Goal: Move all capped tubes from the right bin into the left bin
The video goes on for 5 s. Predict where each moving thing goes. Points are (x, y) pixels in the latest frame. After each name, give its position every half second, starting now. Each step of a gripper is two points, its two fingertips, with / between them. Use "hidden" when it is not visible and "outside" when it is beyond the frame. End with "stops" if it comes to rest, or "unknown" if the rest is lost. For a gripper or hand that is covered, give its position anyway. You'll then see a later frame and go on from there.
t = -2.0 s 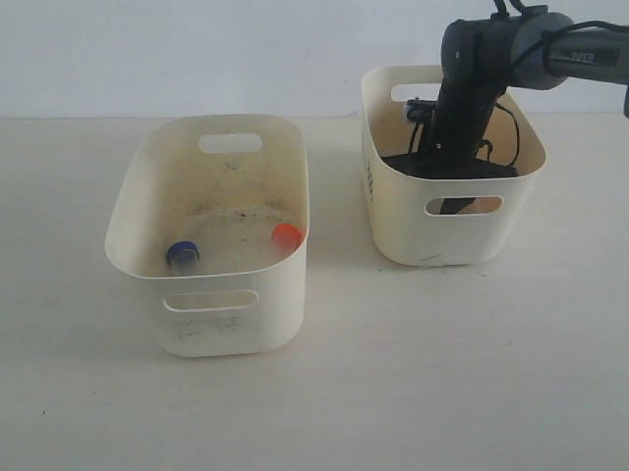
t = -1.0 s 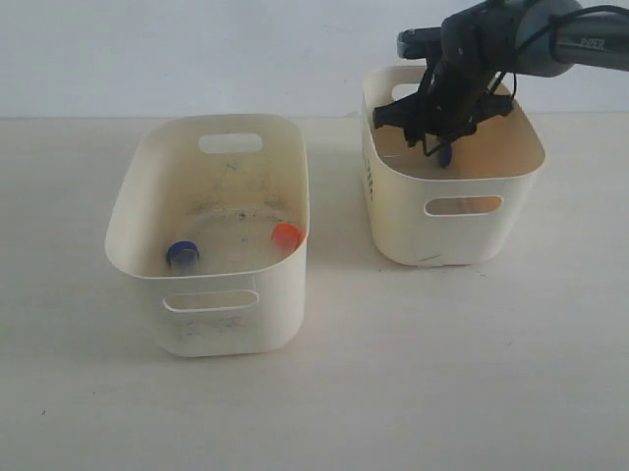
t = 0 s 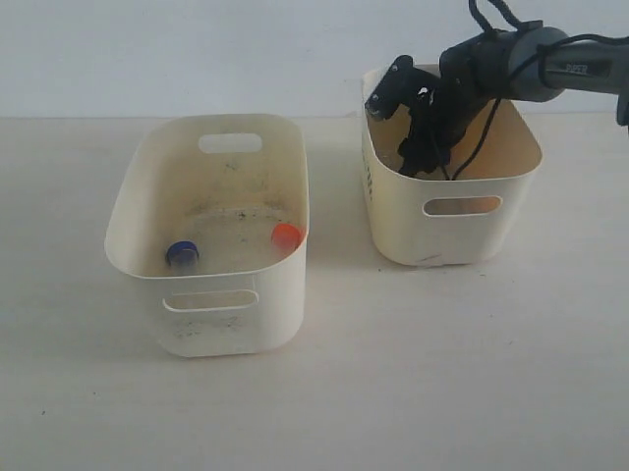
clear tube with blue cap: hidden hidden hidden (441, 174) (441, 146) (433, 113) (423, 80) (293, 91) (255, 97) (212, 245) (258, 238)
black robot gripper: (404, 179)/(429, 184) (419, 188)/(438, 192) (419, 192)/(438, 194) (416, 181)/(435, 177) (412, 156)/(434, 149) (410, 115)/(431, 109) (407, 71)/(428, 67) (277, 79)/(307, 77) (240, 83)/(272, 84) (162, 136)/(253, 138) (241, 119)/(248, 118)

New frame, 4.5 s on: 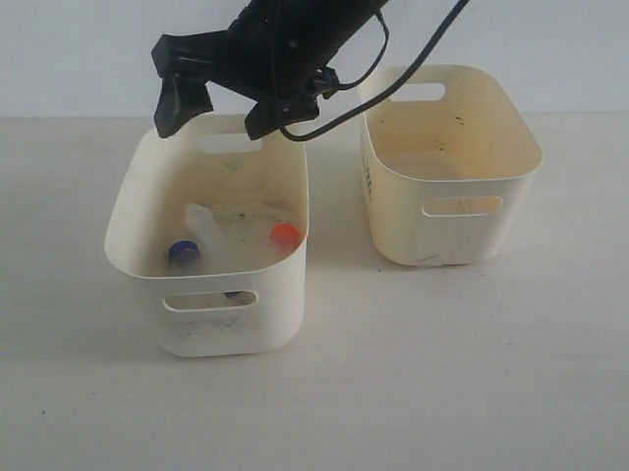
clear tube with blue cap: (212, 245) (258, 238) stops
black robot gripper: (162, 136)/(253, 138) (241, 119)/(248, 118) (353, 68)/(359, 67) (437, 34)/(443, 33) (468, 94)/(475, 92) (474, 103)/(481, 101) (468, 87)/(475, 86) (444, 93)/(452, 92) (406, 128)/(437, 128) (389, 157)/(450, 159) (396, 173)/(469, 171)

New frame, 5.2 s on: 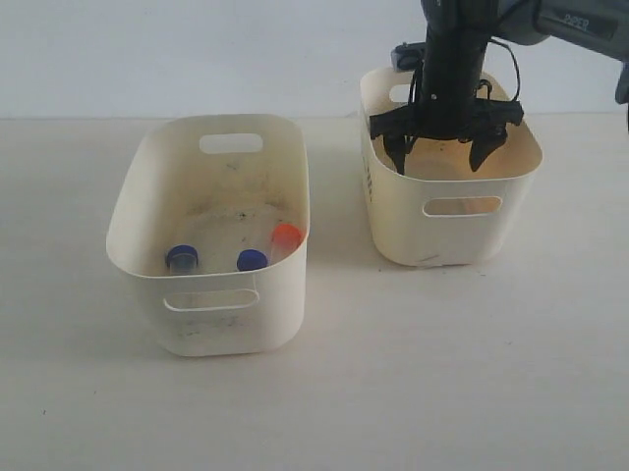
clear tube with orange cap: hidden hidden hidden hidden hidden hidden (452, 207) (445, 198) (457, 164) (460, 45) (352, 147)
black robot gripper: (401, 176)/(474, 172) (403, 179)/(477, 176) (406, 182)/(481, 180) (409, 190)/(484, 187) (416, 207)/(488, 206) (417, 211)/(482, 210) (421, 214)/(474, 214) (430, 208)/(460, 210) (439, 181)/(475, 180) (436, 63)/(477, 62) (307, 116)/(371, 118)

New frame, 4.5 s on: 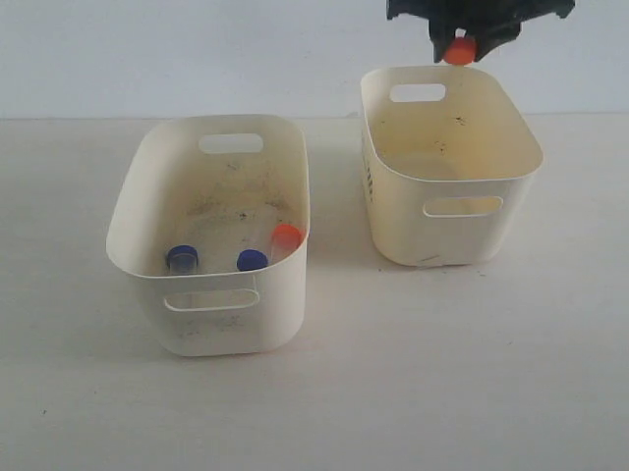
clear tube with orange cap: (460, 45) (352, 147) (244, 249) (211, 272) stops
black robot gripper: (436, 63)/(477, 62) (307, 116)/(371, 118) (178, 170)/(266, 175) (189, 161)/(212, 161) (304, 51)/(315, 51) (444, 48)/(454, 46) (488, 122)/(498, 120) (488, 122)/(498, 120) (498, 81)/(511, 83) outside outside

